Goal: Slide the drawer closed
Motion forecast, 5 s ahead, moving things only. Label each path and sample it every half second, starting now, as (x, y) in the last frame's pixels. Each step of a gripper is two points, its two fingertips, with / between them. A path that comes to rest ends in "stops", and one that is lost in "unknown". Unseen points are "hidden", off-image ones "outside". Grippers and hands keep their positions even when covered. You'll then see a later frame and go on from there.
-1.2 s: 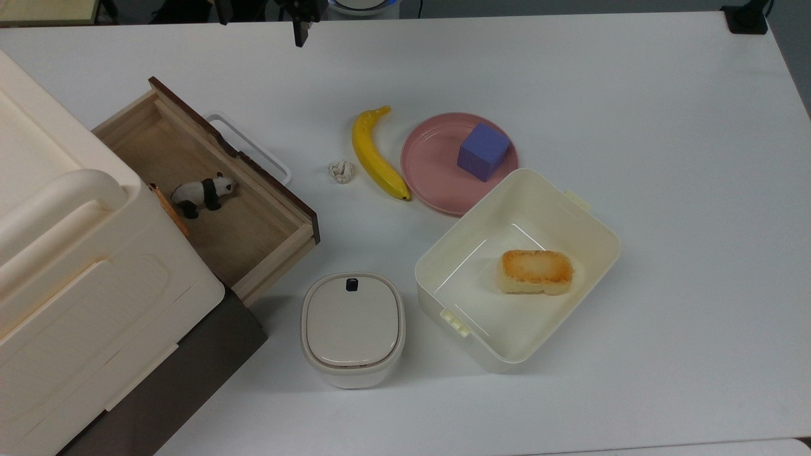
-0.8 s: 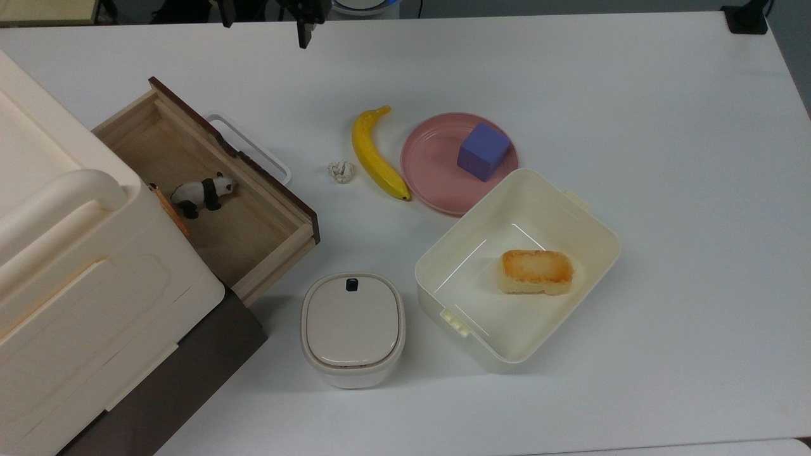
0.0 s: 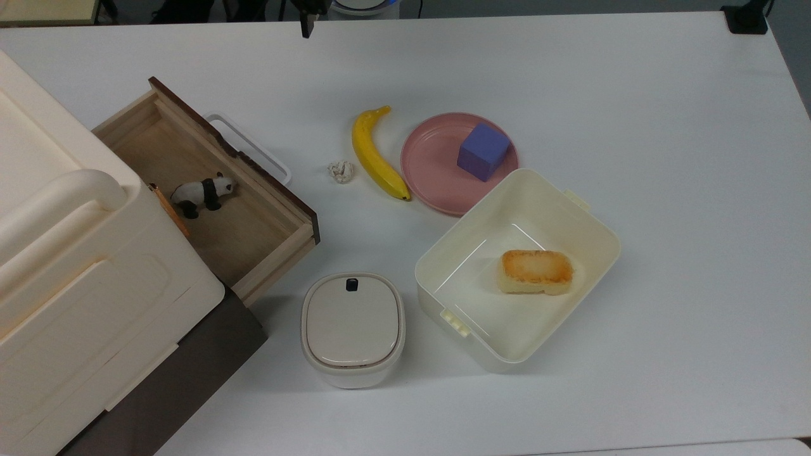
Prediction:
wooden drawer with white handle: (190, 198) (190, 198) (190, 198) (190, 198) (190, 198) (190, 198) (190, 198) (190, 198) (183, 202) (159, 219) (133, 240)
toy panda: (203, 195) (203, 195) (203, 195) (203, 195) (203, 195) (203, 195) (203, 195) (203, 195) (196, 199) (176, 213) hidden
black robot gripper: (231, 16)/(305, 37) (232, 12)/(307, 32) (232, 11)/(307, 32) (232, 11)/(306, 32) outside outside outside (276, 85)/(283, 89) (261, 134)/(267, 138) (221, 153)/(227, 157) (188, 177)/(195, 181)

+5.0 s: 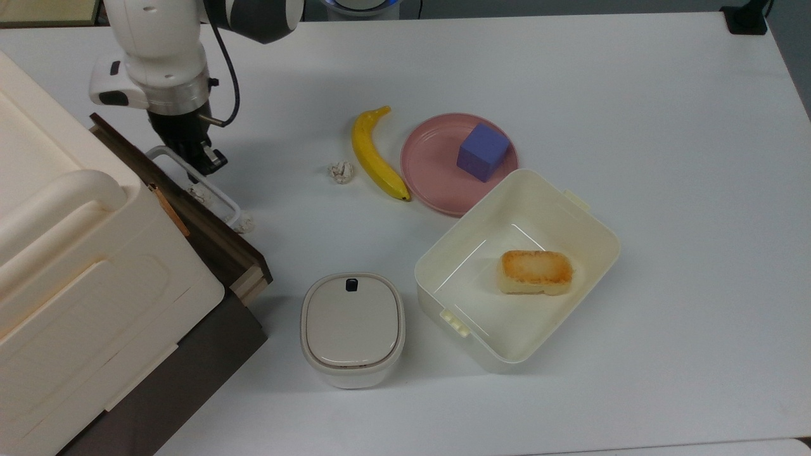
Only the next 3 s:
wooden drawer with white handle: (136, 238) (106, 263) (101, 267) stops
black robot gripper: (191, 176)/(198, 180) (151, 186)/(158, 189) (146, 163)/(152, 165) (185, 77)/(191, 80) outside outside outside

